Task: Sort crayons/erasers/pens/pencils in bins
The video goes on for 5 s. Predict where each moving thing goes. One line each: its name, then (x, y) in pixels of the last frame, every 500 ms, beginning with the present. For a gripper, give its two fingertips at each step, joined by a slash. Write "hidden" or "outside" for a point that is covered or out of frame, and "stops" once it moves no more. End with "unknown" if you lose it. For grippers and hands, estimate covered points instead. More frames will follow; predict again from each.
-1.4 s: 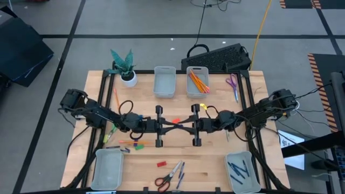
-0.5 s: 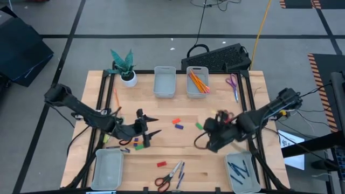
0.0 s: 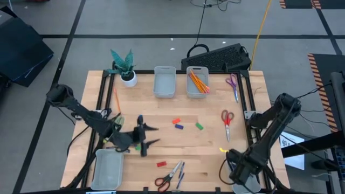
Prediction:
blue pen: (182, 170) (182, 170) (182, 170) (182, 170) (182, 170) (182, 169) (193, 168) hidden hidden hidden hidden
robot's left gripper: (160, 131)/(161, 141) (163, 165)/(163, 175) (153, 182)/(154, 193) (153, 181)/(153, 192) (157, 176)/(158, 186) (159, 170)/(160, 180) (156, 156)/(157, 165) (158, 149)/(160, 158) (158, 153)/(160, 162) (160, 150)/(161, 159) (152, 163)/(153, 172)
robot's right gripper: (242, 169)/(243, 168) (242, 170)/(244, 165) (190, 177)/(188, 171) (184, 172)/(181, 169) (183, 169)/(181, 166) (184, 166)/(183, 165) (193, 167)/(192, 166) (242, 169)/(242, 168) (245, 167)/(247, 164) (205, 172)/(204, 168) (182, 183)/(178, 177)

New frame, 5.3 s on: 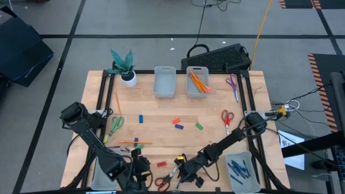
blue pen: (180, 181) (180, 179) (204, 172) (219, 171) (231, 173) (238, 174) stops
red scissors: (227, 123) (227, 123) (227, 123) (227, 123) (227, 123) (227, 123) (227, 123) (222, 122) (209, 120) (197, 117) (193, 131)
robot's left gripper: (151, 164)/(152, 173) (155, 157)/(156, 167) (154, 149)/(156, 159) (158, 143)/(160, 152) (157, 145)/(159, 155) (158, 142)/(161, 151) (158, 142)/(160, 152) (158, 143)/(161, 152) (164, 142)/(167, 151) (167, 136)/(168, 144) (179, 132)/(178, 144)
robot's right gripper: (181, 182)/(178, 179) (183, 178)/(182, 177) (202, 173)/(202, 172) (247, 166)/(247, 165) (246, 171)/(247, 167) (222, 126)/(225, 123) (219, 115)/(222, 113) (220, 118)/(223, 117) (220, 116)/(220, 116) (194, 118)/(194, 118) (195, 137)/(194, 136)

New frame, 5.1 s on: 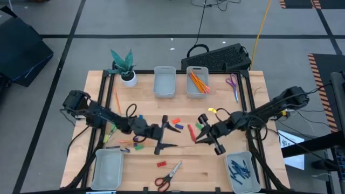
red scissors: (192, 135) (187, 137) (180, 119) (173, 96) (166, 74) (165, 76) (166, 82) (166, 84) stops
robot's left gripper: (182, 133)/(179, 146) (190, 139)/(184, 149) (188, 145)/(188, 146) (179, 117)/(179, 118) (164, 78)/(164, 79) (163, 81)/(164, 81) (163, 84)/(164, 84) (163, 87)/(169, 90) (143, 95)/(150, 99) (118, 115)/(125, 120) (119, 123)/(126, 127)
robot's right gripper: (195, 142)/(194, 141) (189, 147)/(189, 146) (188, 146)/(187, 144) (191, 138)/(188, 129) (194, 113)/(197, 104) stops

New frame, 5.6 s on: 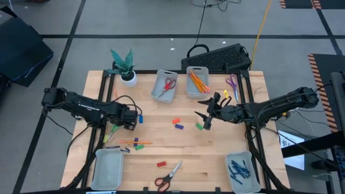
green scissors: (115, 126) (116, 127) (123, 119) (135, 106) (147, 92) (155, 87) (160, 85) (163, 83) (167, 83) stops
robot's left gripper: (120, 122)/(126, 125) (123, 124)/(124, 124) (123, 117)/(124, 117) (149, 94)/(150, 95) (158, 86)/(159, 86) (164, 82)/(165, 82) (170, 79)/(171, 79) (170, 74)/(171, 75) (166, 70)/(170, 72) (157, 85)/(159, 92) (160, 104)/(160, 111)
robot's right gripper: (194, 111)/(197, 102) (194, 111)/(197, 102) (194, 111)/(197, 102) (194, 111)/(197, 102) (194, 111)/(197, 102) (194, 111)/(197, 102) (194, 111)/(197, 102) (192, 109)/(196, 100) (193, 110)/(196, 100) (208, 87)/(215, 82) (223, 77)/(228, 76)

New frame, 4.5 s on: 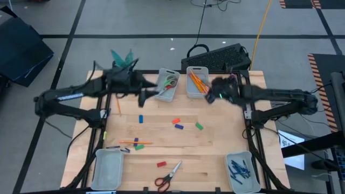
robot's left gripper: (157, 85)/(159, 92) (160, 104)/(160, 111) (159, 107)/(159, 114) (159, 109)/(159, 116) (157, 98)/(159, 104) (155, 89)/(158, 95) (157, 91)/(159, 97) (160, 95)/(162, 101) (161, 98)/(163, 104) stops
robot's right gripper: (208, 87)/(215, 82) (223, 77)/(228, 76) (227, 75)/(231, 75) (229, 71)/(233, 70) (232, 71)/(236, 70) (229, 79)/(234, 76) (232, 101)/(237, 101) (232, 98)/(237, 98) (233, 97)/(238, 97) (223, 103)/(226, 104) (226, 95)/(230, 95)

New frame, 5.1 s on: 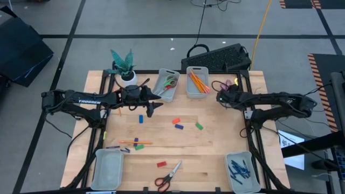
purple scissors: (229, 91) (230, 91) (229, 92) (228, 92) (227, 90) (217, 86) (196, 82) (183, 87) (182, 85) (179, 79) (167, 65)
robot's left gripper: (161, 98)/(163, 104) (161, 98)/(163, 104) (162, 100)/(163, 106) (162, 100)/(163, 105) (160, 102)/(161, 108) (163, 94)/(165, 100) (173, 86)/(175, 95) (178, 85)/(180, 95) (180, 80)/(182, 87) (181, 80)/(181, 81) (166, 61)/(167, 62)
robot's right gripper: (227, 94)/(231, 94) (223, 93)/(229, 93) (223, 94)/(228, 95) (225, 96)/(228, 97) (225, 96)/(227, 96) (221, 86)/(223, 85) (197, 88)/(199, 86) (187, 90)/(188, 88) (187, 88)/(188, 86) (187, 89)/(191, 84) (189, 98)/(196, 91)

